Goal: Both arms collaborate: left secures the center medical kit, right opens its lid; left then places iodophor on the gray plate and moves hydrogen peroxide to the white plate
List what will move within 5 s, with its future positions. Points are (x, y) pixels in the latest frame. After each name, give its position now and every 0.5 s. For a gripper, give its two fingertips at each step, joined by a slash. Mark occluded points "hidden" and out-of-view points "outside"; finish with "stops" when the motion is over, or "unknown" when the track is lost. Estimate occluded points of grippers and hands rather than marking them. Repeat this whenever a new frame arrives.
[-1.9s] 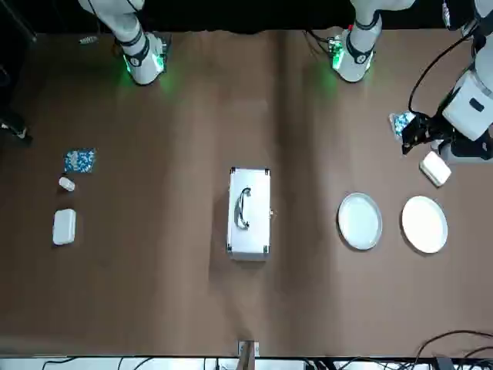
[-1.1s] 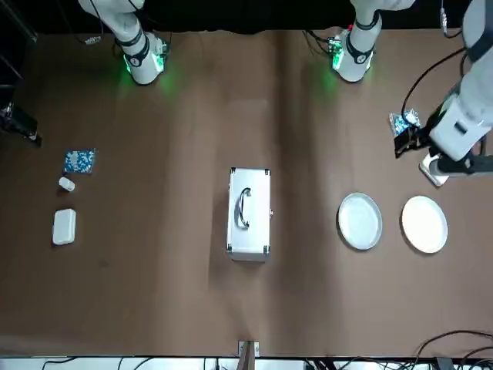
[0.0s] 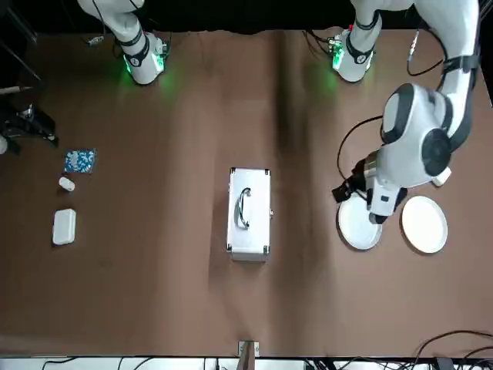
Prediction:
left gripper: (58, 144)/(55, 146) (69, 146)/(67, 148) (88, 156)/(85, 158) (107, 165)/(105, 168) (135, 172)/(133, 174) (185, 177)/(183, 180) (214, 189)/(213, 192) (241, 200)/(241, 203) (244, 199)/(243, 203) (247, 199)/(246, 203) (249, 198)/(248, 203)
right gripper: (334, 198)/(337, 202) (316, 215)/(320, 218) (301, 230)/(307, 233) (293, 238)/(299, 240) (280, 232)/(287, 233) (274, 228)/(281, 230) (273, 226)/(280, 228) stops

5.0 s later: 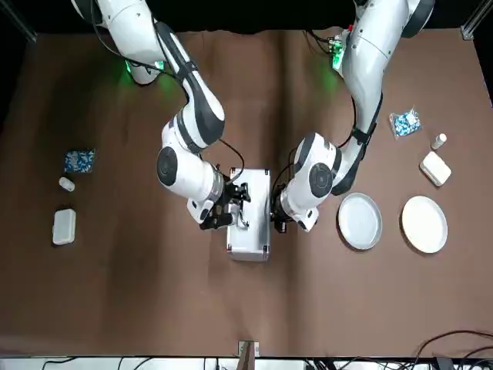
silver medical kit lid with handle: (250, 211) (250, 211) (250, 211) (250, 211) (248, 210) (243, 207) (236, 204) (228, 201) (224, 200) (220, 200) (216, 200)
left gripper: (249, 198)/(248, 203) (249, 197)/(248, 203) (248, 200)/(247, 204) (248, 200)/(246, 205) (244, 198)/(244, 202) (237, 195)/(236, 199) (227, 193)/(227, 198) (217, 191)/(217, 196) (213, 192)/(213, 197) (209, 193)/(209, 198) (205, 194)/(205, 199)

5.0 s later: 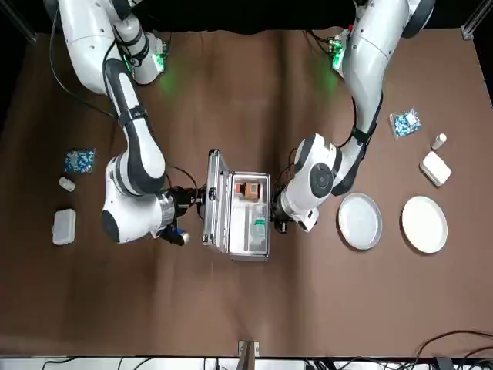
left gripper: (205, 194)/(205, 199) (205, 195)/(205, 200) (204, 196)/(204, 201) (204, 197)/(204, 201) (196, 192)/(196, 197) (172, 189)/(172, 194) (137, 189)/(137, 194) (96, 176)/(95, 181) (67, 164)/(66, 168) (55, 160)/(54, 164) (48, 158)/(46, 162)
right gripper: (273, 224)/(279, 227) (274, 226)/(281, 229) (276, 229)/(282, 231) (281, 228)/(287, 230) (277, 219)/(282, 223) (262, 202)/(264, 211) (250, 190)/(249, 205) (246, 186)/(244, 205) (244, 183)/(241, 202) stops

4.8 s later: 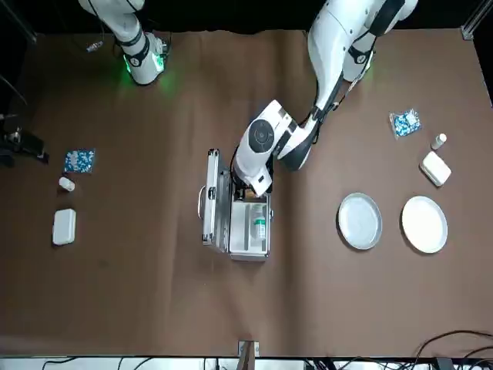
brown iodophor bottle with orange cap: (249, 190) (249, 190) (249, 190) (249, 190) (249, 190) (249, 190) (249, 190) (254, 193) (259, 198) (266, 206) (291, 219)
white hydrogen peroxide bottle with green label: (260, 224) (260, 224) (260, 224) (260, 224) (260, 224) (260, 224) (260, 224) (261, 229) (260, 232) stops
right gripper: (243, 182)/(240, 200) (244, 182)/(241, 201) (245, 183)/(242, 202) (246, 183)/(243, 203) (246, 183)/(244, 203) (247, 184)/(245, 203) (247, 186)/(246, 202) (252, 188)/(250, 204) (256, 193)/(254, 209) (263, 201)/(261, 217) (290, 214)/(288, 229)

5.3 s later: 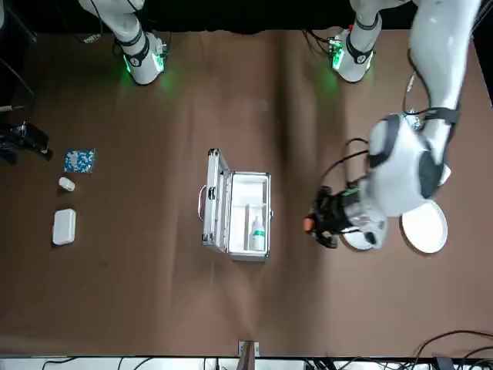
brown iodophor bottle with orange cap: (310, 224) (347, 226) (358, 225) (368, 223) (375, 222) (371, 219) (368, 216) (364, 214) stops
right gripper: (312, 217)/(310, 232) (348, 218)/(346, 234) (359, 217)/(358, 233) (367, 215)/(367, 232) (375, 213)/(375, 230) (372, 211)/(371, 226) (370, 208)/(368, 223) (367, 206)/(365, 220) (365, 200)/(366, 223) (372, 199)/(374, 227) (374, 198)/(373, 226)

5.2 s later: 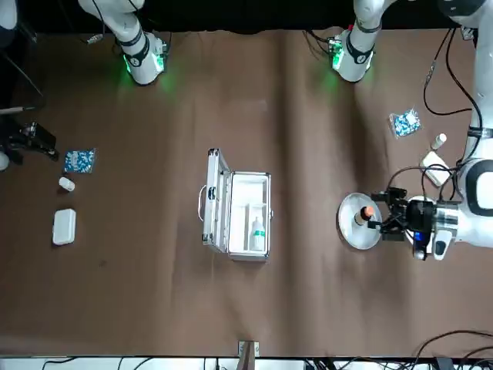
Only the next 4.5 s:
right gripper: (371, 197)/(368, 224) (340, 192)/(330, 222) (312, 194)/(302, 217) (285, 200)/(283, 212) (271, 200)/(281, 207) (259, 203)/(276, 208) (252, 209)/(270, 214) (249, 213)/(268, 217) stops

